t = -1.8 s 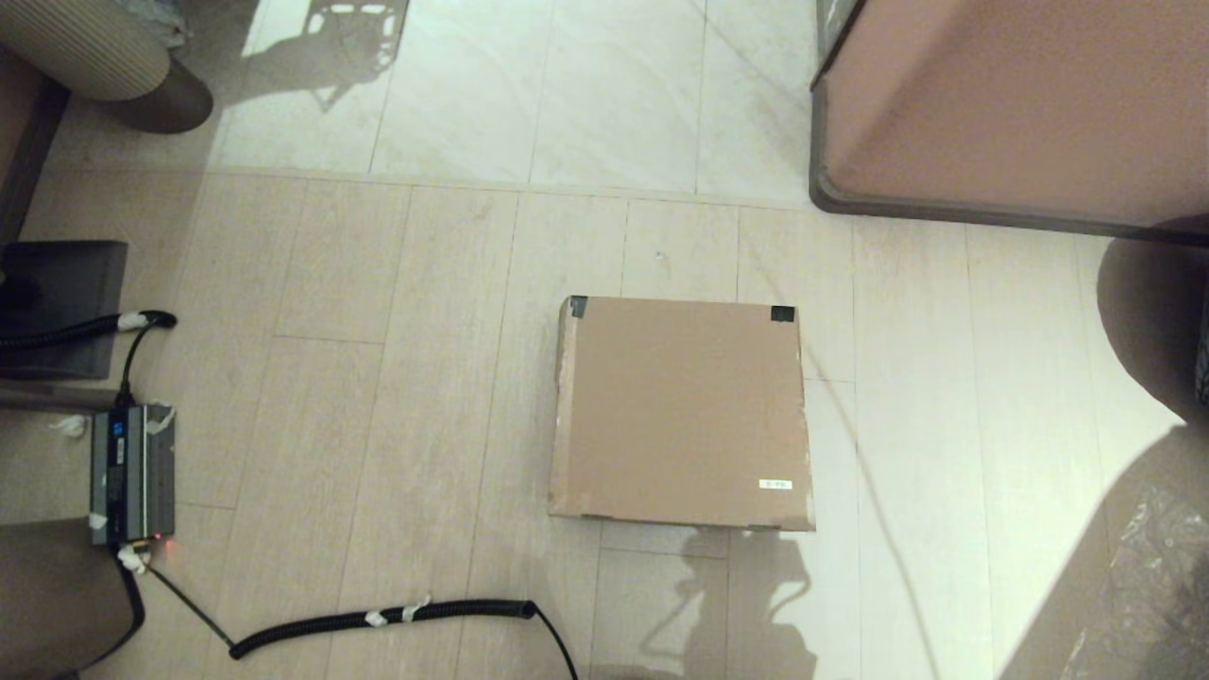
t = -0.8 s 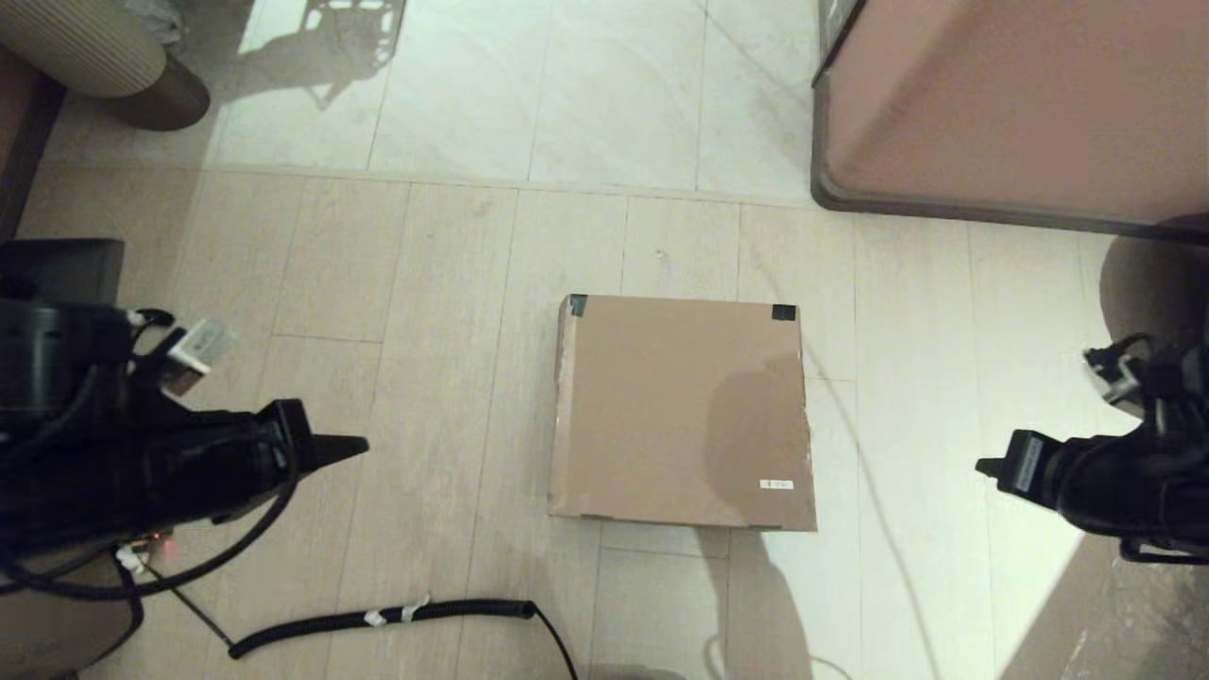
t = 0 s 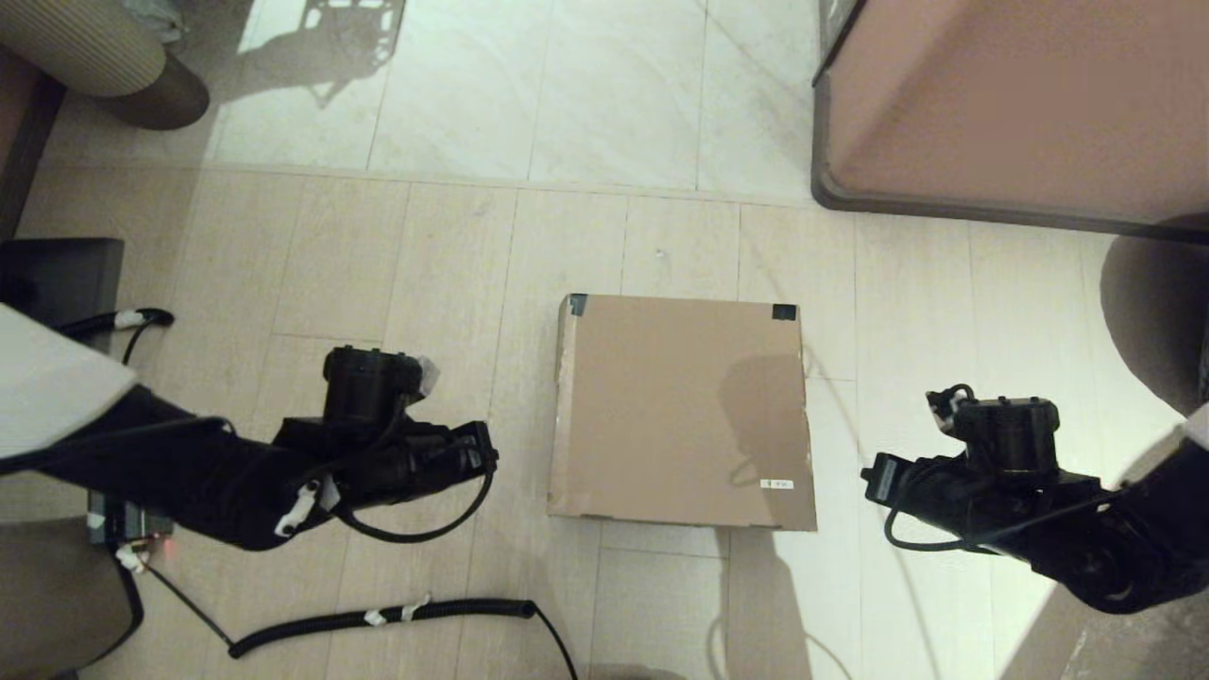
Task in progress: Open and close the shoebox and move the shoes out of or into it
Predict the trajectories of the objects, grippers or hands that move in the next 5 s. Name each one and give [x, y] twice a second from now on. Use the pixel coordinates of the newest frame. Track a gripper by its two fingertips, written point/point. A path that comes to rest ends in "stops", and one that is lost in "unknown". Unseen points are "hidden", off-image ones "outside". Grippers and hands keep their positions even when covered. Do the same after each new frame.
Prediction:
robot's left gripper: [485, 461]/[487, 460] [495, 461]/[497, 461] [505, 456]/[507, 455] [526, 457]/[528, 457] [539, 463]/[541, 463] [540, 476]/[543, 475] [549, 482]/[551, 481] [557, 478]/[559, 477] [549, 470]/[551, 470] [545, 442]/[547, 441] [534, 422]/[536, 421]
robot's right gripper: [863, 473]/[866, 474] [816, 476]/[818, 477] [809, 479]/[811, 480] [819, 493]/[821, 493] [815, 497]/[817, 497] [802, 500]/[804, 501] [791, 513]/[793, 514] [801, 506]/[803, 507] [814, 483]/[816, 485] [819, 469]/[821, 471] [824, 454]/[825, 457]

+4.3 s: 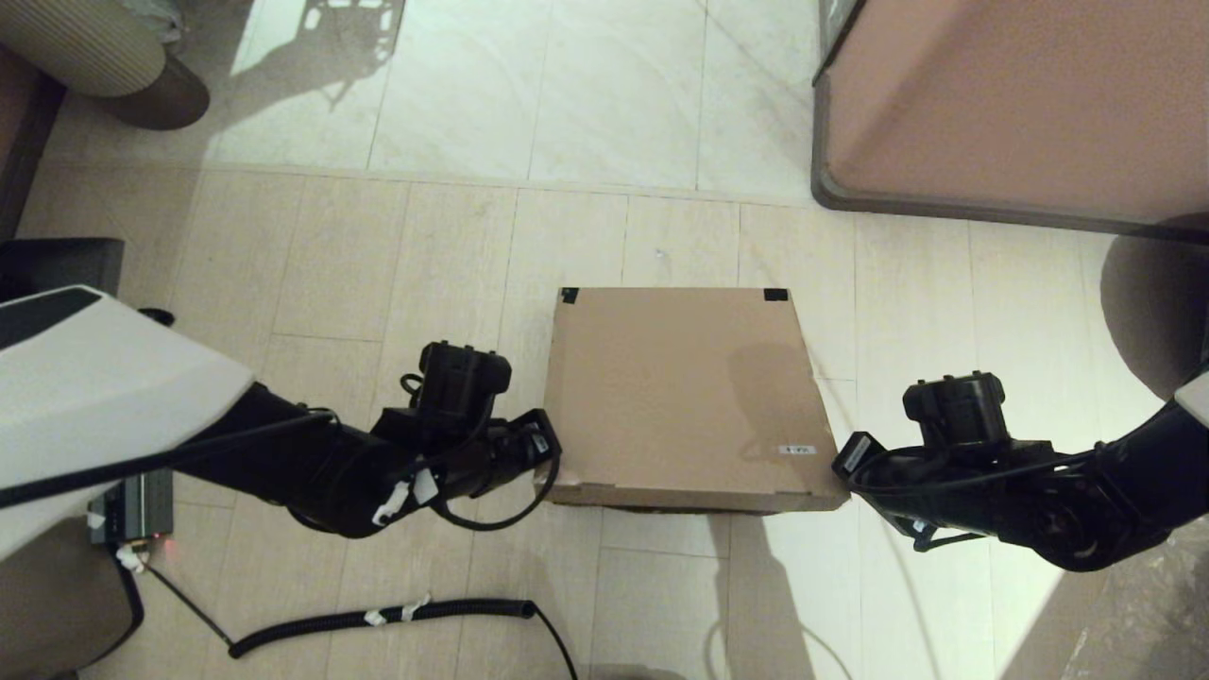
brown cardboard shoebox: [688, 402] [691, 398] [694, 394] [693, 389] [690, 385] [687, 379] [684, 356] [681, 349] [678, 389] stops
robot's left gripper: [546, 453]/[548, 452] [537, 428]/[539, 426] [531, 415]/[533, 413] [528, 402]/[530, 400] [521, 400]/[523, 399] [478, 408]/[480, 406] [437, 403]/[439, 401] [412, 428]/[414, 426] [400, 430]/[402, 428] [469, 430]/[471, 428] [532, 433]/[534, 431]
robot's right gripper: [819, 472]/[820, 474] [823, 461]/[824, 464] [830, 440]/[831, 442] [830, 410]/[830, 413] [831, 382]/[831, 385] [828, 353]/[828, 356] [821, 292]/[821, 294] [814, 247]/[813, 250] [783, 294]/[783, 297] [825, 388]/[826, 390] [820, 419]/[822, 422]

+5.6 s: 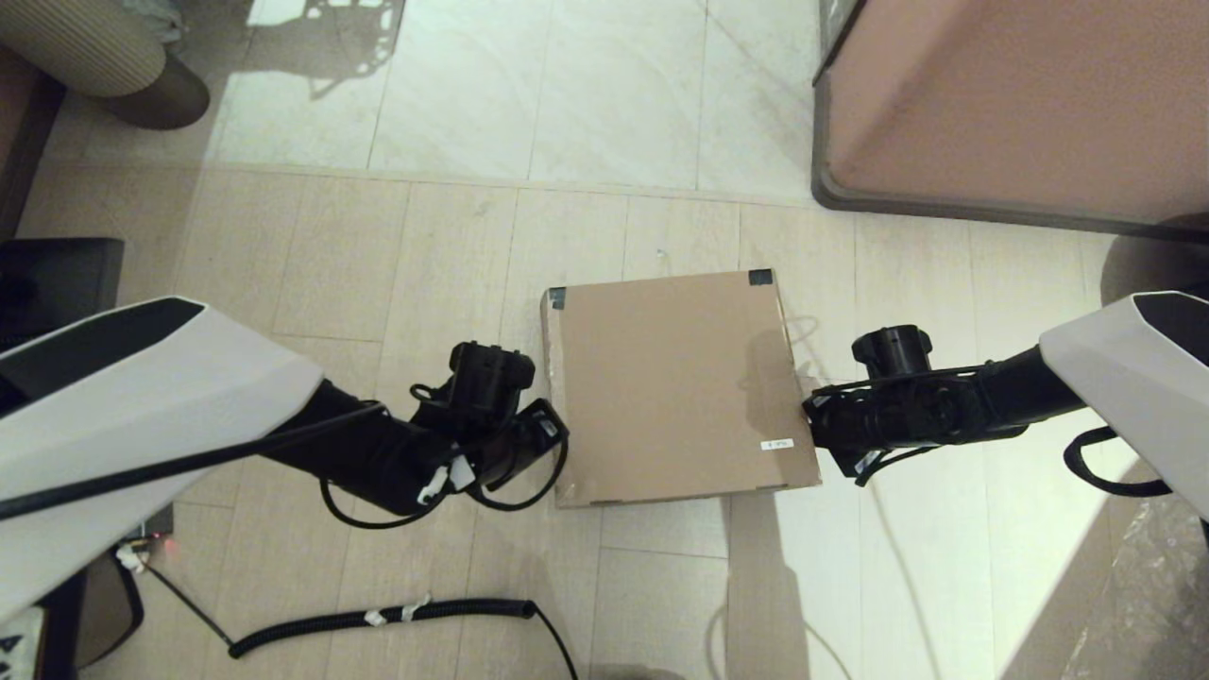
robot's left gripper: [541, 443]/[543, 441] [555, 443]/[557, 442] [551, 427]/[553, 426] [493, 412]/[495, 411] [496, 403]/[497, 402] [514, 402]/[516, 400] [535, 420]/[537, 419] [535, 409]/[536, 407] [530, 392]/[532, 391] [524, 374]/[526, 373] [514, 359]/[516, 357]
robot's right gripper: [791, 431]/[793, 434] [783, 437]/[784, 439] [785, 417]/[785, 419] [804, 423]/[805, 426] [798, 441]/[799, 443] [782, 452]/[784, 454] [778, 456]/[780, 458] [773, 434]/[775, 436] [777, 399]/[778, 402] [786, 364]/[786, 367] [794, 359]/[794, 362]

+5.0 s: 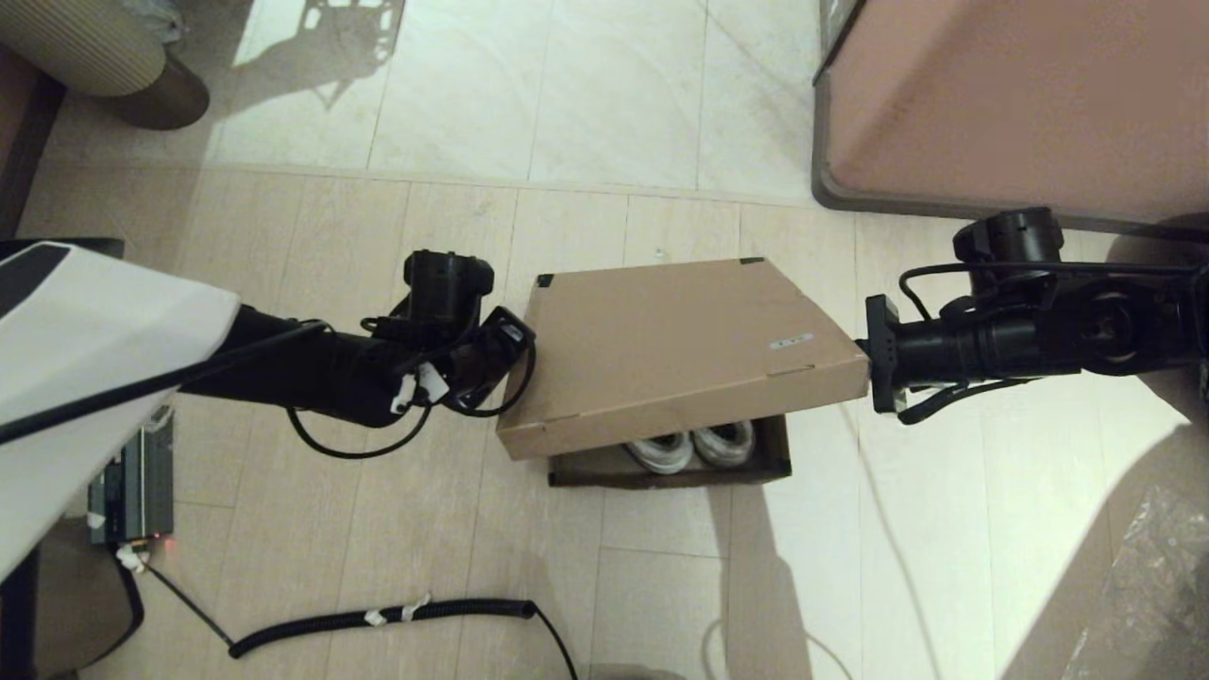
robot's left gripper: [514, 359]/[516, 357] [499, 345]/[500, 343] [464, 326]/[466, 324] [448, 334]/[449, 332] [435, 346]/[436, 344] [581, 370]/[583, 368] [526, 384]/[528, 382] [526, 395]/[527, 393] [524, 405]/[525, 404] [532, 403]/[533, 402] [532, 401]/[534, 399]
robot's right gripper: [794, 359]/[794, 362] [796, 351]/[796, 354] [794, 335]/[794, 338] [813, 257]/[812, 260] [805, 218]/[805, 221] [767, 252]/[766, 255] [795, 361]/[796, 363] [807, 420]/[809, 422] [800, 442]/[802, 444] [789, 449]/[791, 451] [769, 436]/[770, 438]

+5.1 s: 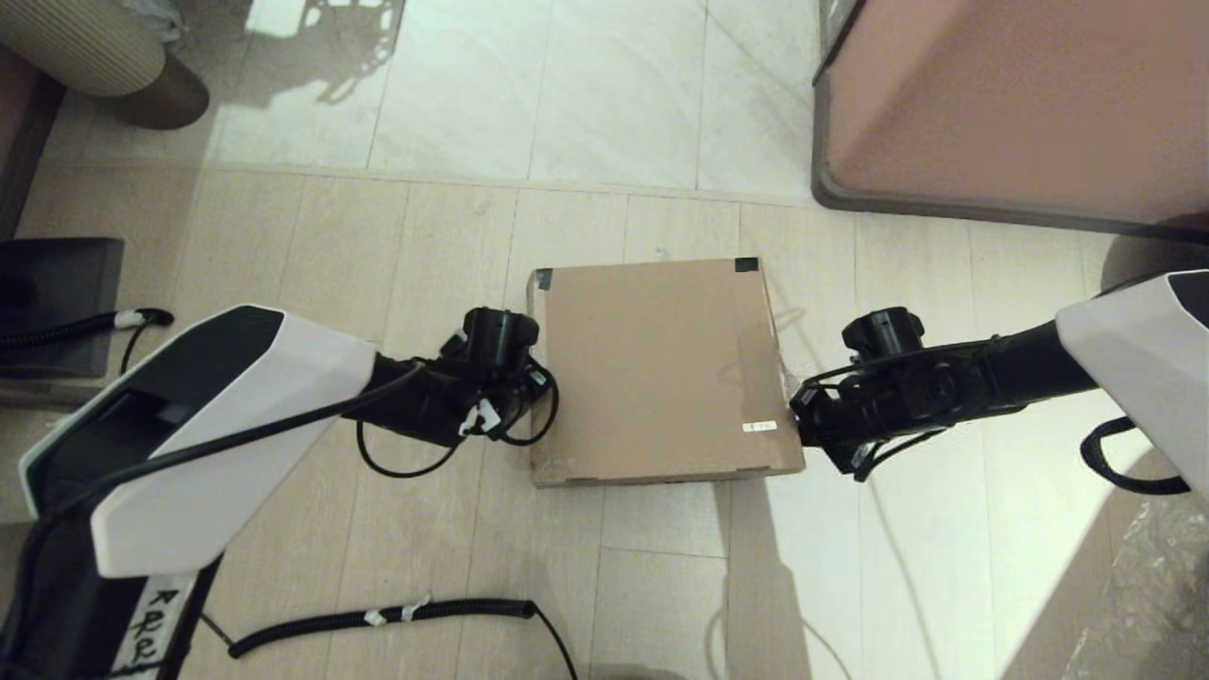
brown cardboard shoebox: [659, 374] [664, 371] [666, 366] [665, 364] [665, 352] [667, 313] [667, 273] [657, 248] [654, 297] stops
robot's left gripper: [532, 399]/[534, 398] [529, 385]/[531, 383] [521, 357]/[523, 355] [493, 330]/[495, 328] [458, 328]/[459, 326] [458, 341]/[459, 339] [471, 354]/[473, 352] [470, 367]/[472, 365] [457, 396]/[459, 394] [397, 468]/[400, 466] [383, 452]/[386, 451]
robot's right gripper: [768, 433]/[769, 435] [761, 410]/[762, 413] [769, 394]/[769, 397] [769, 387]/[769, 390] [770, 361]/[770, 364] [773, 287]/[773, 289] [775, 227]/[774, 230] [782, 204]/[781, 207] [723, 322]/[724, 324] [686, 443]/[717, 443] [652, 432]/[708, 428]

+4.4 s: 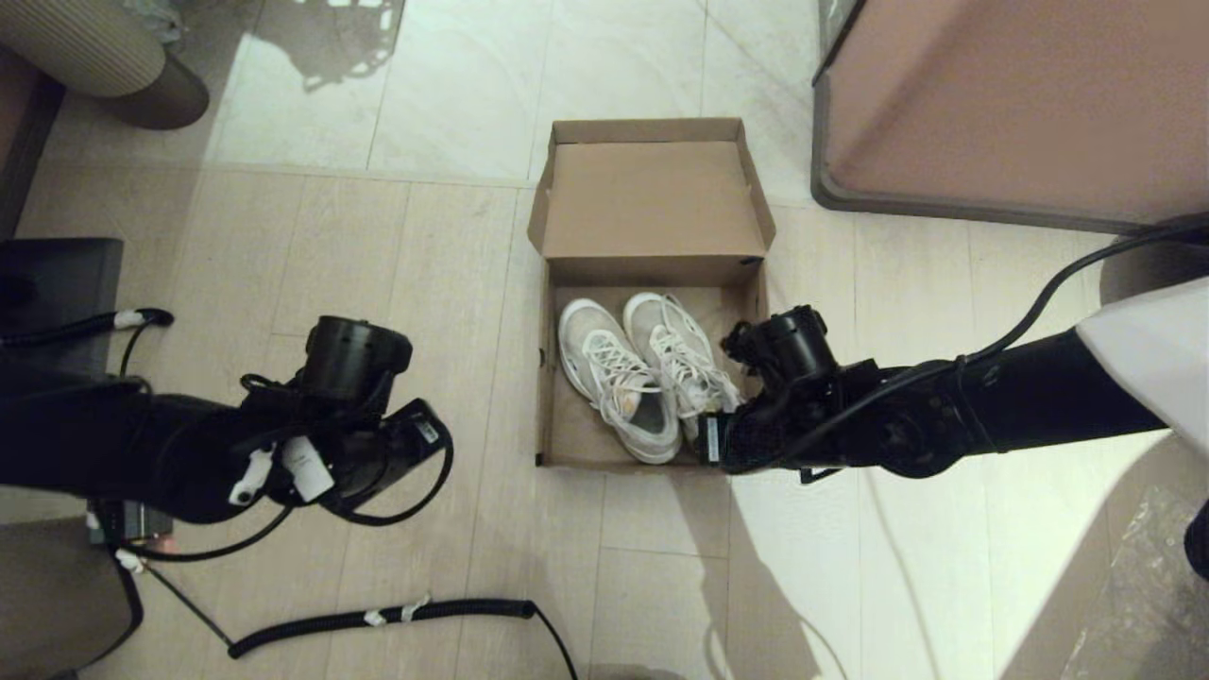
white sneaker: [618, 380] [618, 380] [618, 380] [614, 381] [607, 372] [605, 351] [613, 328] [726, 305] [860, 317] [949, 360] [966, 380]
white sneaker: [684, 376] [684, 376] [684, 376] [683, 377] [678, 368] [683, 349] [707, 332] [837, 318] [974, 338] [1057, 388] [1057, 413]
robot's left gripper: [409, 455]/[412, 454] [385, 450]/[387, 448] [375, 460]/[378, 458] [361, 457]/[363, 456] [338, 462]/[341, 460] [335, 460]/[338, 458] [318, 484]/[321, 482] [295, 508]/[298, 506] [298, 501]/[302, 499] [306, 506]/[309, 504] [313, 515]/[316, 513]
robot's right gripper: [692, 442]/[713, 443] [658, 442]/[711, 438] [649, 415]/[710, 410] [661, 418]/[706, 414] [656, 410]/[676, 407] [657, 370]/[675, 367] [669, 349]/[689, 347] [779, 331]/[803, 330] [984, 353]/[1011, 355] [1062, 385]/[1087, 391] [1024, 411]/[1044, 416]

